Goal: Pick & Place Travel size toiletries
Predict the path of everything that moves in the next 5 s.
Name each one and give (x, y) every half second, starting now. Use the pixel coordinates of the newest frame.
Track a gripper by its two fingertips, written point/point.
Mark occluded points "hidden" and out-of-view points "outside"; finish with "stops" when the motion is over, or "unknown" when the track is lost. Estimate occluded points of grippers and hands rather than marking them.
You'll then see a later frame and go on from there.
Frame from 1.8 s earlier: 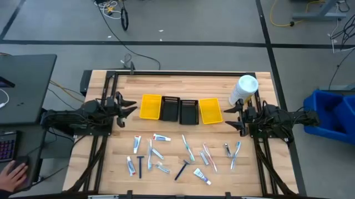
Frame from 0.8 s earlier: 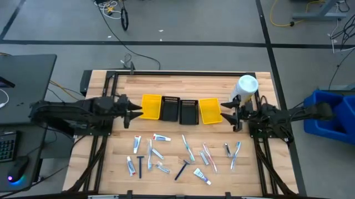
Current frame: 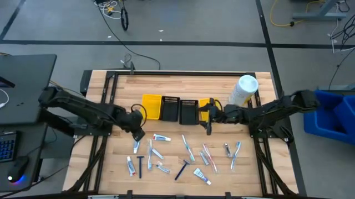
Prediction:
white and blue toothpaste tube: (137, 144) (138, 144) (139, 143) (140, 143) (140, 140) (144, 120) (147, 113) (150, 110) (152, 107) stops
robot's left gripper: (138, 130)/(142, 134) (130, 146)/(136, 149) (134, 147)/(139, 150) (134, 146)/(139, 150) (135, 144)/(138, 146) (140, 126)/(143, 128) (148, 107)/(151, 109) (146, 106)/(148, 109) (147, 107)/(149, 110) (150, 106)/(153, 110) (150, 127)/(153, 130)

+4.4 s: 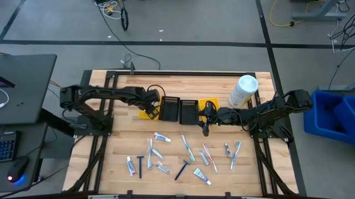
dark blue razor: (140, 166) (140, 166) (140, 166) (140, 166) (140, 166) (140, 166) hidden hidden hidden (166, 103) (168, 104)
robot's left gripper: (149, 106)/(152, 109) (151, 122)/(154, 126) (145, 137)/(149, 140) (135, 153)/(140, 154) (138, 164)/(143, 165) (138, 165)/(142, 166) (141, 163)/(142, 163) (149, 138)/(151, 139) (166, 111)/(167, 112) (166, 101)/(167, 102) (169, 103)/(170, 104)
robot's right gripper: (191, 122)/(193, 114) (191, 122)/(193, 114) (192, 122)/(193, 115) (192, 122)/(193, 114) (191, 116)/(193, 107) (191, 112)/(194, 104) (191, 112)/(194, 104) (191, 113)/(193, 105) (193, 116)/(196, 110) stops

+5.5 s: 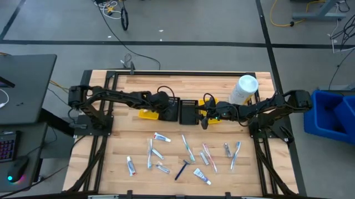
wrapped teal toothbrush: (188, 148) (188, 148) (188, 148) (188, 148) (188, 148) (188, 148) (188, 148) (188, 148) (188, 148) (189, 146) (185, 135)
robot's left gripper: (168, 109)/(169, 110) (167, 108)/(169, 109) (167, 107)/(169, 109) (154, 104)/(156, 107) (154, 122)/(155, 125) (154, 127)/(155, 131) stops
robot's right gripper: (192, 115)/(195, 108) (192, 115)/(195, 109) (192, 115)/(195, 109) (192, 119)/(194, 112) (192, 126)/(193, 119) (192, 134)/(192, 126) (185, 150)/(186, 142) (186, 151)/(189, 144) (185, 148)/(189, 142) (186, 145)/(187, 143) (183, 142)/(183, 141)

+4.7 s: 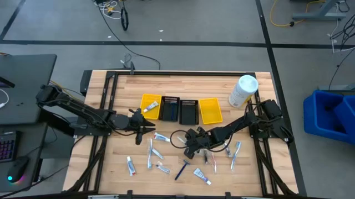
wrapped teal toothbrush: (189, 145) (183, 130) (186, 104) (186, 109) stops
robot's right gripper: (186, 145)/(186, 144) (181, 131)/(182, 130) (186, 105)/(187, 104) (185, 107)/(186, 106) (184, 106)/(187, 103) (179, 119)/(182, 111) (181, 163)/(177, 153) (181, 176)/(178, 167) (181, 176)/(178, 169) (180, 172)/(179, 170) (177, 164)/(177, 163)

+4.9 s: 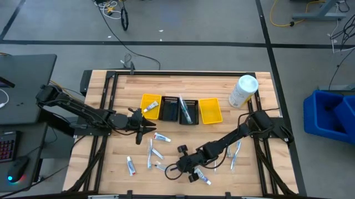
dark blue razor: (180, 167) (177, 148) (174, 130) (170, 116) (168, 111) stops
robot's left gripper: (156, 125)/(156, 129) (156, 125)/(156, 129) (156, 123)/(157, 126) (156, 115)/(157, 118) (156, 115)/(157, 118) (156, 115)/(157, 118) (157, 117)/(158, 120) (157, 118)/(158, 122) stops
robot's right gripper: (178, 168)/(178, 166) (173, 143)/(173, 141) (173, 124)/(174, 122) (169, 106)/(170, 105) (169, 104)/(170, 103) (167, 105)/(171, 102) (165, 114)/(168, 107) (182, 137)/(186, 128) (204, 151)/(209, 144) (222, 153)/(229, 148) (227, 155)/(233, 150)

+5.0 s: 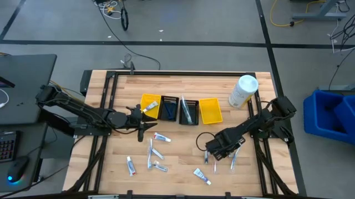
robot's left gripper: (157, 120)/(158, 124) (157, 120)/(158, 123) (157, 120)/(158, 123) (157, 120)/(158, 124) (157, 120)/(158, 123) (157, 120)/(158, 123) (157, 122)/(158, 126) (158, 128)/(158, 132) (168, 137)/(167, 143) (169, 137)/(168, 144) (164, 136)/(163, 142)
robot's right gripper: (227, 155)/(233, 150) (227, 153)/(229, 151) (212, 124)/(214, 123) (210, 111)/(212, 110) (209, 113)/(212, 111) (201, 111)/(204, 106) (188, 117)/(190, 111) (188, 126)/(189, 119) stops

